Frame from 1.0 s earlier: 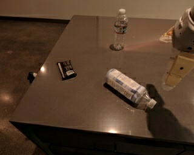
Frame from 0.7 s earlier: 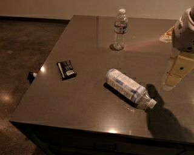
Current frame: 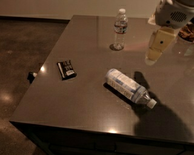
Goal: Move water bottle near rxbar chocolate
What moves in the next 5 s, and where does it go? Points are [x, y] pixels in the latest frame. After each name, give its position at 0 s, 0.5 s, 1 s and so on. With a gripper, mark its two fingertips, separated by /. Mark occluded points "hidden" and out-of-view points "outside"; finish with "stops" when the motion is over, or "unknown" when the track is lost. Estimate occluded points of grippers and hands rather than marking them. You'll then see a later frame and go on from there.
clear water bottle with red-striped label: [121, 30] [121, 30] [121, 30] [121, 30] [121, 30] [120, 30] [117, 29] [115, 28] [107, 27] [95, 28] [81, 31]
robot gripper: [149, 62]/[149, 22] [133, 48]/[140, 15] [122, 40]/[134, 16] [118, 36]/[129, 17] [114, 32]/[124, 15] [111, 28]/[120, 14] [110, 25]/[117, 14] [109, 23]/[114, 14] [102, 21]/[106, 14] [89, 24]/[93, 16] [75, 26]/[79, 18]

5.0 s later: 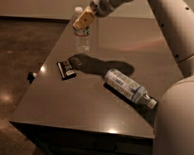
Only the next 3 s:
clear water bottle with red-striped label: [81, 31] [78, 36] [80, 41] [77, 41] [74, 41] [75, 43] [76, 45]
robot gripper: [75, 26]/[79, 18] [72, 31]/[76, 23] [74, 37]/[78, 28] [71, 37]/[75, 29] [68, 38]/[72, 30] [70, 40]/[74, 30] [71, 44]/[76, 28]

